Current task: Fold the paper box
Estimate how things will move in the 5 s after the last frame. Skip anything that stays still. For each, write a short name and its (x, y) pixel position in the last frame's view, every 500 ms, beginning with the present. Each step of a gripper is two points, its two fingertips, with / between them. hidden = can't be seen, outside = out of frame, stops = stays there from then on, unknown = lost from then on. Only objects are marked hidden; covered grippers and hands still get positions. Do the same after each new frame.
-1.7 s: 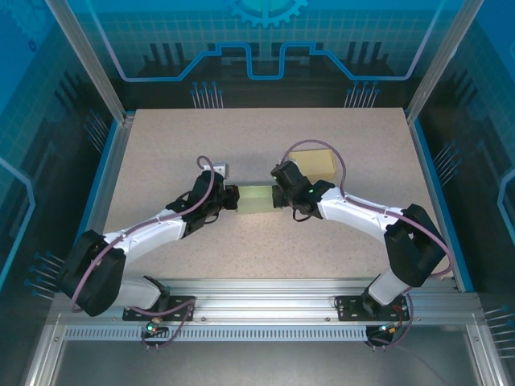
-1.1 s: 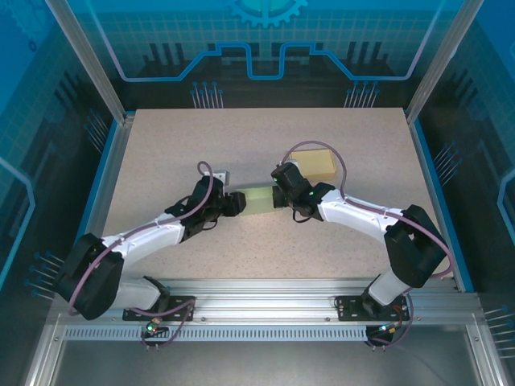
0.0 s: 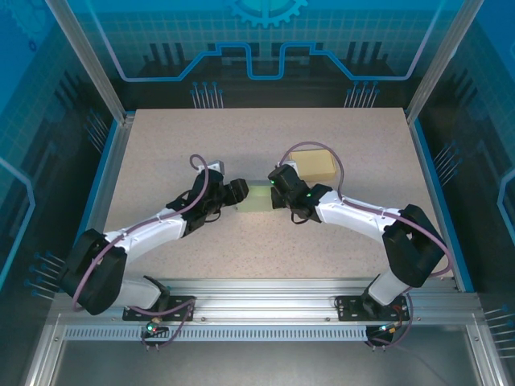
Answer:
robot's left gripper: (226, 190)/(243, 185) (229, 195)/(243, 191) (229, 193)/(243, 189) (231, 194)/(245, 190) (231, 194)/(245, 190) (232, 195)/(241, 192) (214, 184)/(228, 185) (224, 162)/(237, 166) (231, 184)/(239, 184) (233, 185)/(238, 185) (232, 162)/(249, 177)
robot's right gripper: (282, 191)/(282, 191) (280, 192)/(284, 192) (278, 199)/(290, 196) (281, 193)/(295, 190) (279, 191)/(290, 191) (280, 189)/(284, 189) stops

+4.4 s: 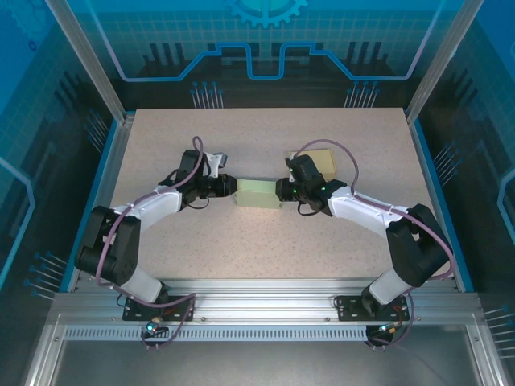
green paper box: (258, 194) (258, 194) (258, 194) (258, 193) (264, 187) (261, 181) (260, 178) (260, 175) stops
robot's left gripper: (234, 186)/(237, 186) (229, 163)/(245, 172) (248, 168)/(256, 193) (249, 174)/(254, 197) (251, 182)/(253, 194) (248, 174)/(250, 187) (249, 166)/(252, 191) (232, 161)/(247, 186) (169, 183)/(198, 189) (173, 184)/(201, 187) (169, 177)/(196, 178)
robot's right gripper: (280, 188)/(284, 188) (279, 188)/(283, 188) (279, 188)/(283, 188) (278, 188)/(283, 188) (282, 194)/(293, 194) (303, 180)/(332, 181) (319, 188)/(350, 190) (327, 191)/(360, 190) (337, 192)/(367, 189) (343, 187)/(372, 186) (334, 185)/(362, 182)

